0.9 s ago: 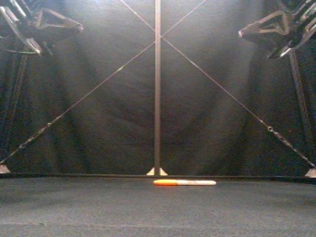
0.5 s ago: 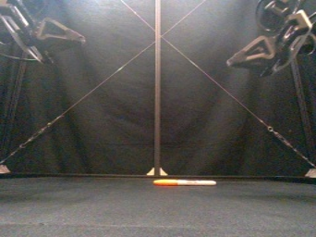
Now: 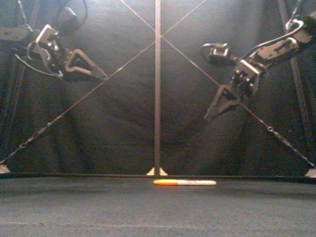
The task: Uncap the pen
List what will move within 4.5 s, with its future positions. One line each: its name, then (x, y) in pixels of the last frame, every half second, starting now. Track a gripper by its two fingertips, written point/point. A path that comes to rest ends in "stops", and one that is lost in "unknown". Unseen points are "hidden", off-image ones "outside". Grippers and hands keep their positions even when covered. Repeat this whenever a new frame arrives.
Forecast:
marker pen with orange cap: (185, 183) (185, 183) (185, 183) (185, 183) (181, 173) (161, 142) (153, 133) (151, 130) (149, 127) (148, 120)
robot's left gripper: (97, 76)/(95, 73) (112, 105)/(109, 99) (119, 124)/(117, 121) (124, 126)/(123, 124) (124, 126)/(123, 124) (125, 119)/(123, 116) (121, 118)/(119, 113) (118, 122)/(116, 116) (117, 121)/(116, 118) (111, 118)/(110, 114)
robot's right gripper: (205, 111)/(205, 111) (198, 150)/(197, 150) (199, 162)/(198, 161) (201, 174)/(200, 172) (201, 169)/(201, 169) (178, 131)/(177, 132) (173, 125)/(173, 125) (171, 122)/(170, 122) (169, 120)/(169, 121) (179, 112)/(178, 113)

